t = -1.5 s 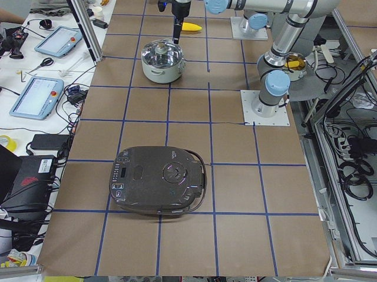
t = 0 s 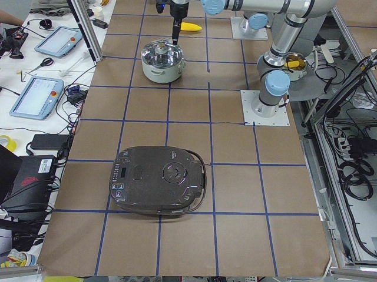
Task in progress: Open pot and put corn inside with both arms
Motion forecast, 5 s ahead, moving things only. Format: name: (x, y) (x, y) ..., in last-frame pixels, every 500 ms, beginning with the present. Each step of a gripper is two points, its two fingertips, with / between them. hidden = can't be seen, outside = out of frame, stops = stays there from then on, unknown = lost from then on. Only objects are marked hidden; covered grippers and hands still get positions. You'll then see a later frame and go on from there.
glass pot lid: (162, 53) (162, 53) (162, 53) (162, 53) (162, 53) (162, 53) (162, 53) (162, 53) (162, 52) (161, 48) (156, 69)
yellow corn cob: (188, 27) (188, 27) (188, 27) (188, 27) (188, 27) (188, 27) (188, 27) (188, 27) (188, 26) (182, 22) hidden
robot's left gripper: (175, 46)/(177, 34) (175, 46)/(177, 34) (175, 45)/(175, 34) (165, 44)/(165, 34) (160, 49)/(160, 39) (160, 52)/(160, 42) (159, 53)/(160, 45) (160, 54)/(160, 46) (161, 52)/(161, 46) (161, 45)/(161, 40) (153, 63)/(154, 57)
robot's right gripper: outside outside outside outside (180, 13)/(181, 5) (180, 25)/(183, 17) (183, 32)/(185, 25) (185, 33)/(187, 26) (185, 34)/(187, 29) (180, 29)/(181, 25) (167, 21)/(168, 18)

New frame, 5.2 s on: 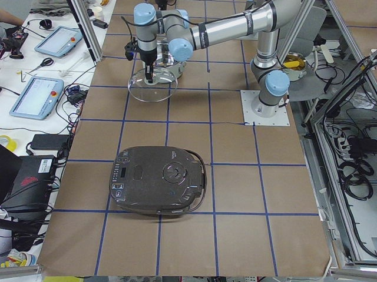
glass pot lid: (153, 84) (158, 96) (164, 108) (168, 117) (168, 119) stops
robot's left gripper: (151, 82)/(152, 75) (156, 108)/(157, 101) (163, 114)/(164, 107) (167, 115)/(168, 108) (166, 118)/(167, 112) (167, 121)/(167, 114) (167, 122)/(167, 113) (164, 111)/(162, 99) (163, 63)/(161, 52) (173, 41)/(172, 30) (174, 39)/(174, 28)
robot's right gripper: (162, 25)/(163, 22) (153, 47)/(154, 44) (158, 55)/(160, 50) (160, 50)/(163, 41) (154, 26)/(159, 18) (163, 3)/outside outside outside stops

